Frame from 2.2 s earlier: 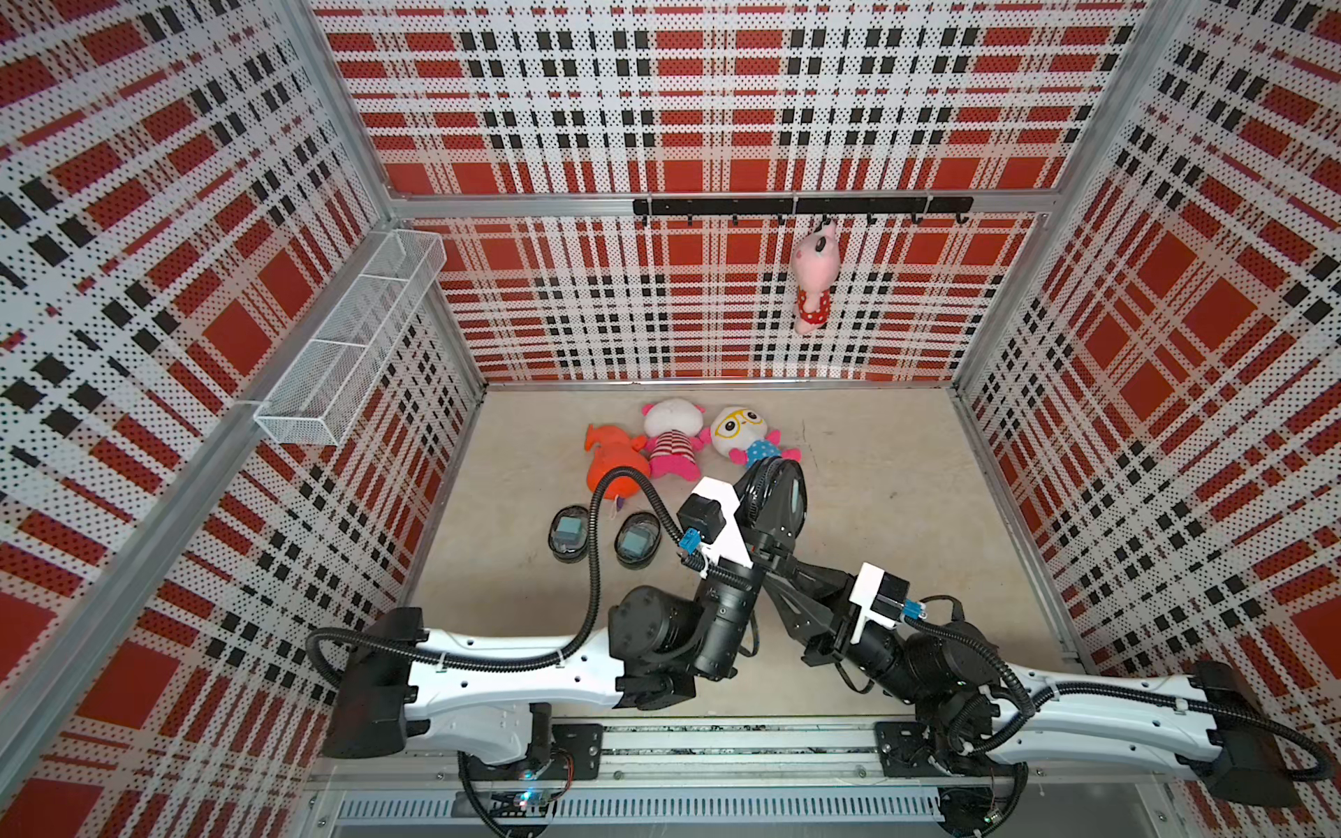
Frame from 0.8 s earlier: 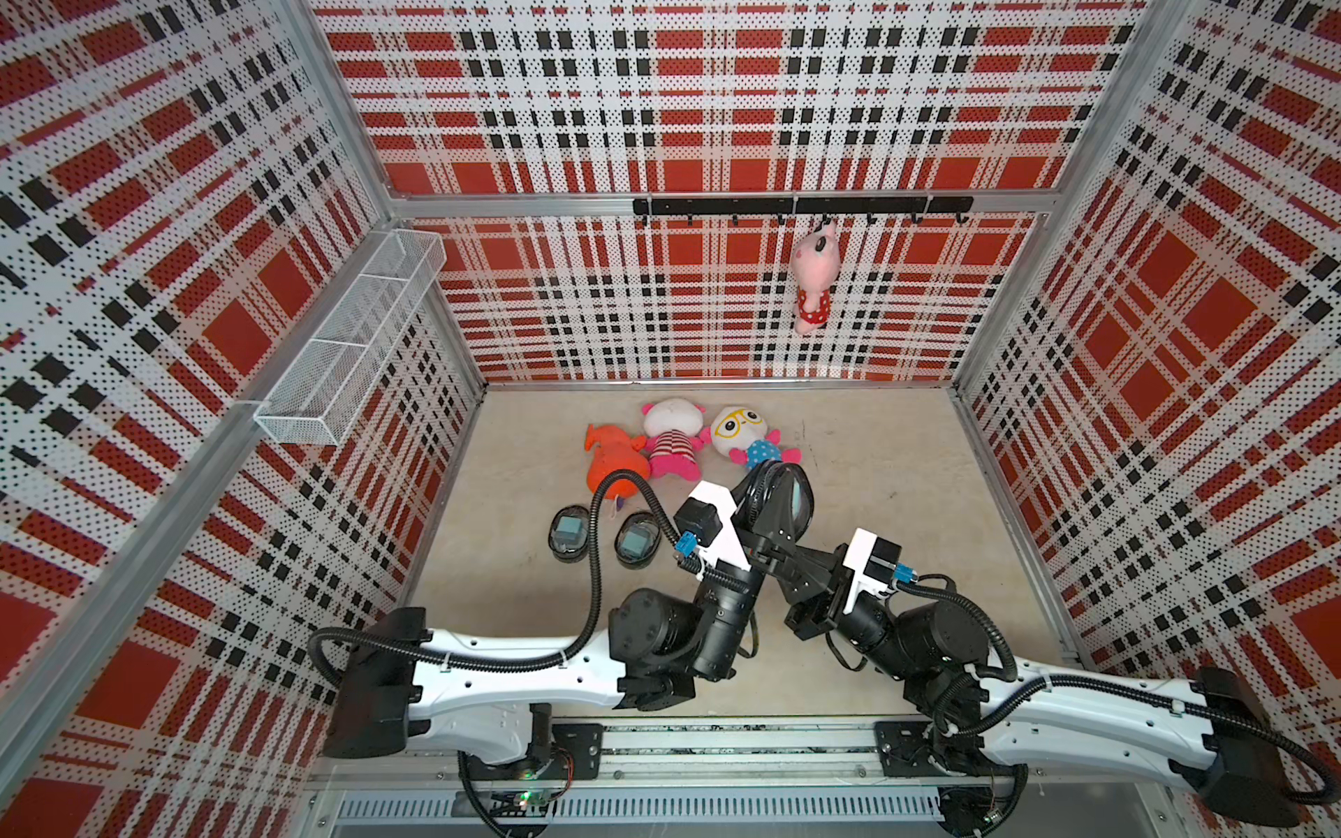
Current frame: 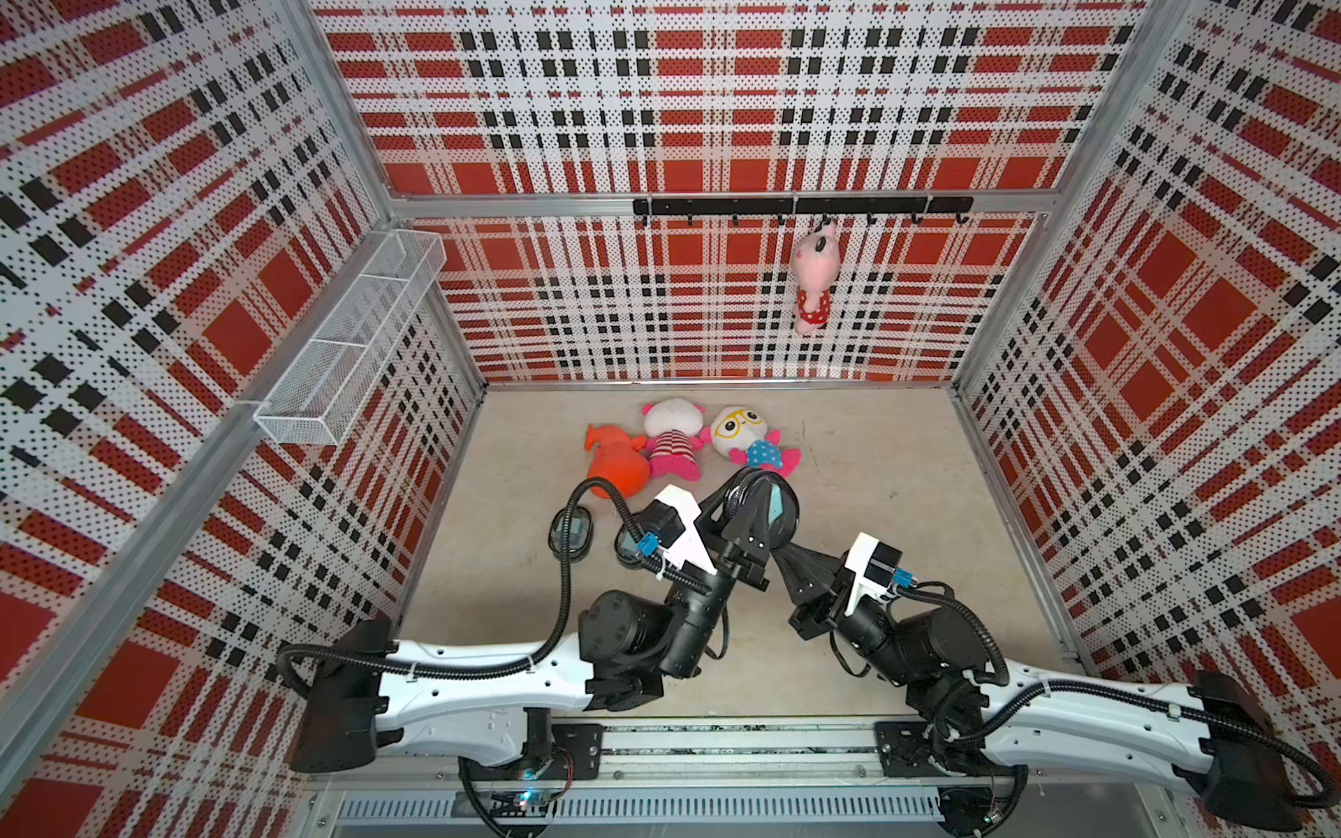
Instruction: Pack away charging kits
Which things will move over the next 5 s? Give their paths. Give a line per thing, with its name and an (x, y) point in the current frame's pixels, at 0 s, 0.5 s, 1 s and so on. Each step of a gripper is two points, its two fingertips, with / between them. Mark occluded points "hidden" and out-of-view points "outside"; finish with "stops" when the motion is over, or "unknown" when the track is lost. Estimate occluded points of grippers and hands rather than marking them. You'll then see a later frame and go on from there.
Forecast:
oval black zip pouch with clear window: (761, 511) (752, 509) (748, 498) (743, 486) (737, 477) (734, 471) (733, 468) (728, 469) (731, 466) (738, 456) (750, 440)
robot's left gripper: (745, 473)/(767, 481) (736, 474)/(754, 483) (732, 461)/(748, 470) (727, 451)/(742, 459) (730, 447)/(744, 459) (744, 449)/(762, 465) (744, 449)/(755, 459) (731, 450)/(741, 459) (732, 447)/(744, 454) (741, 432)/(754, 439) (759, 436)/(773, 442)
robot's right gripper: (772, 542)/(773, 540) (777, 535)/(778, 533) (777, 519)/(779, 517) (773, 499)/(775, 497) (760, 502)/(762, 499) (746, 506)/(747, 503) (747, 501)/(748, 498) (758, 488)/(760, 486) (766, 476)/(768, 474) (756, 471)/(757, 469) (741, 488)/(742, 485)

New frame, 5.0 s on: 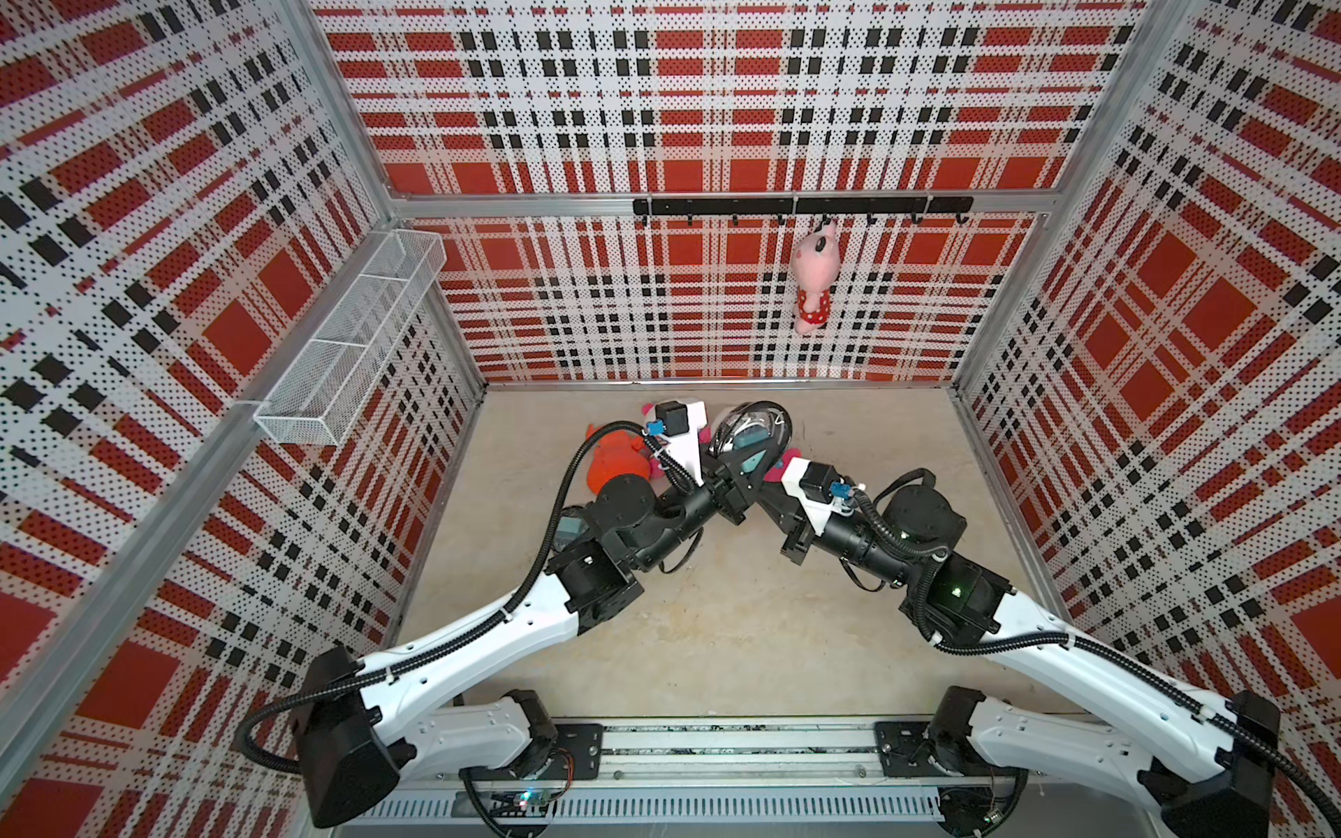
oval black zip pouch with clear window: (750, 440) (740, 440) (740, 446) (759, 457) (777, 467) (775, 473) (782, 467) (772, 469) (763, 449) (757, 442) (762, 451)
robot's left gripper: (759, 436)/(773, 442) (748, 436)/(762, 441) (747, 445)/(762, 451) (757, 458)/(773, 465) (782, 459)/(802, 471) (774, 451)/(812, 489) (740, 455)/(780, 502) (765, 455)/(795, 486) (757, 433)/(771, 445) (758, 416)/(771, 423) (755, 427)/(770, 433)
robot's right gripper: (741, 488)/(742, 485) (749, 475)/(751, 473) (769, 455)/(771, 453) (780, 435)/(782, 433) (806, 449)/(808, 447) (801, 446)/(802, 444) (805, 446)/(805, 445) (796, 451)/(796, 450) (795, 435)/(797, 434) stops

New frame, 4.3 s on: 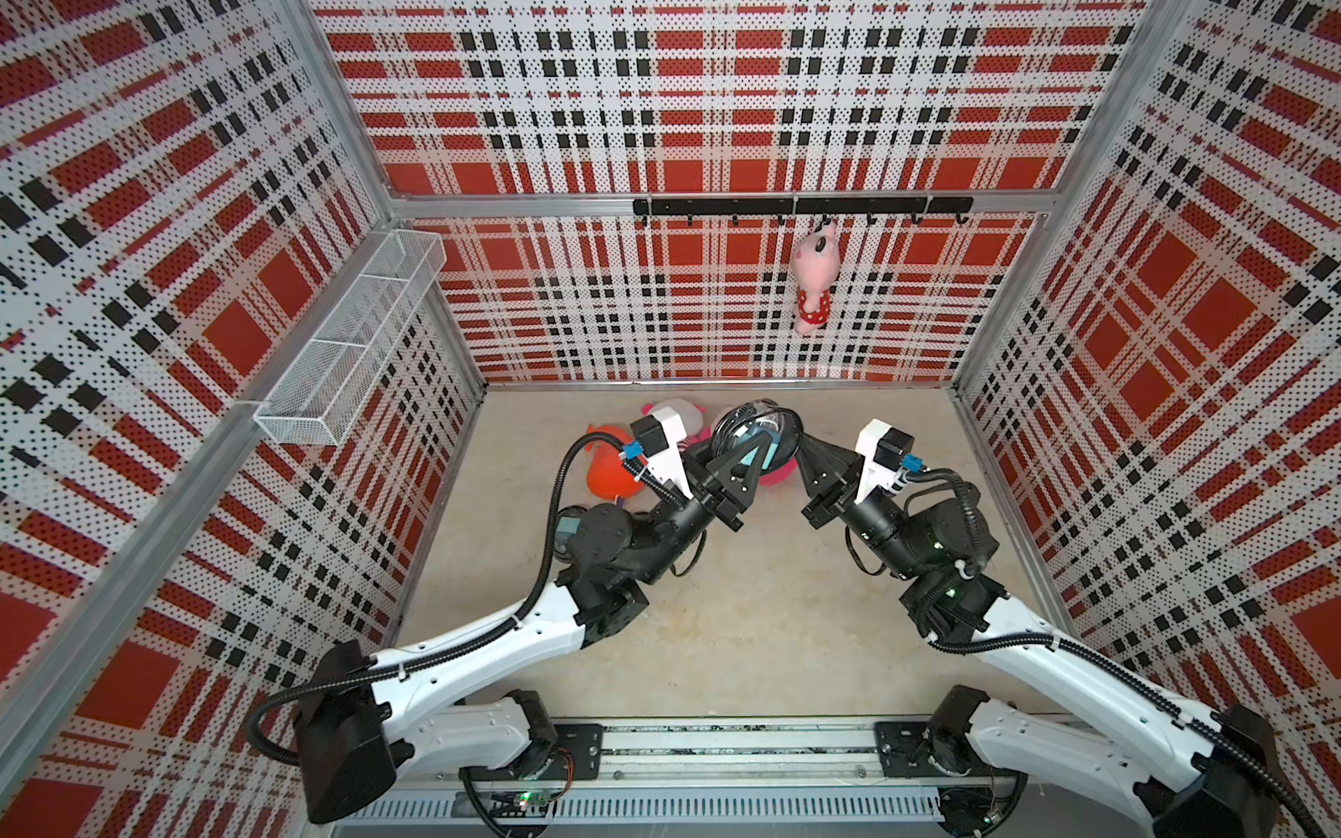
oval black zip pouch with clear window: (754, 438) (760, 447) (766, 457) (769, 455) (765, 455) (772, 449) (766, 454) (768, 499) (764, 532) (749, 546) (746, 549)
robot's left gripper: (755, 427)/(768, 435) (757, 426)/(771, 432) (764, 451)/(781, 456) (768, 447)/(786, 453) (766, 449)/(784, 455) (769, 443)/(788, 449) (773, 437)/(791, 443) (765, 506)/(778, 502) (758, 532)/(767, 523) (729, 555)/(754, 523) (605, 498)/(635, 463)
robot's right gripper: (792, 433)/(794, 432) (794, 434)/(796, 432) (792, 458)/(794, 456) (799, 434)/(801, 432) (794, 430)/(795, 428) (792, 420)/(793, 418) (796, 424)/(813, 393) (837, 443)/(895, 421) (872, 489)/(929, 498) (891, 490)/(947, 500) (889, 484)/(944, 493)

